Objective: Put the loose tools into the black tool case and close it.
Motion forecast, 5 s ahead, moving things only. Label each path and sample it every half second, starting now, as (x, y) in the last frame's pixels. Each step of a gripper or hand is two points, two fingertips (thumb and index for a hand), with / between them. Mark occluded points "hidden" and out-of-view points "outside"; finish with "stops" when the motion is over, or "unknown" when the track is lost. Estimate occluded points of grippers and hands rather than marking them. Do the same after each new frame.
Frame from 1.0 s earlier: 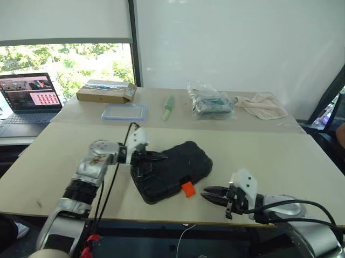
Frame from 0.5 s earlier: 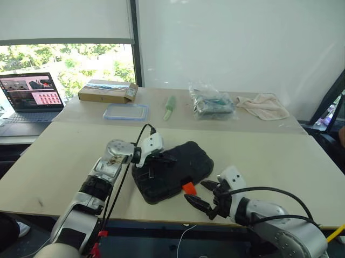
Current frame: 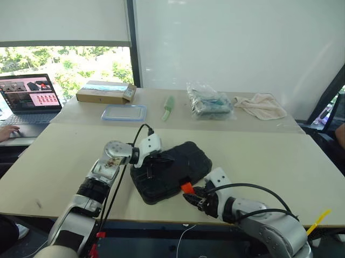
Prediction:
right gripper: (183, 195)/(192, 188) (181, 193)/(190, 187) (178, 192)/(188, 185) (180, 194)/(191, 185) (191, 201)/(200, 189) (182, 197)/(183, 195) (182, 191)/(183, 190) (179, 191)/(180, 189) (176, 181)/(177, 179) (184, 193)/(185, 192) (179, 190)/(180, 189)
human hand: (11, 132)/(19, 128) (8, 128)/(14, 125) (5, 125)/(9, 121) (1, 124)/(3, 120) outside outside outside outside outside outside outside

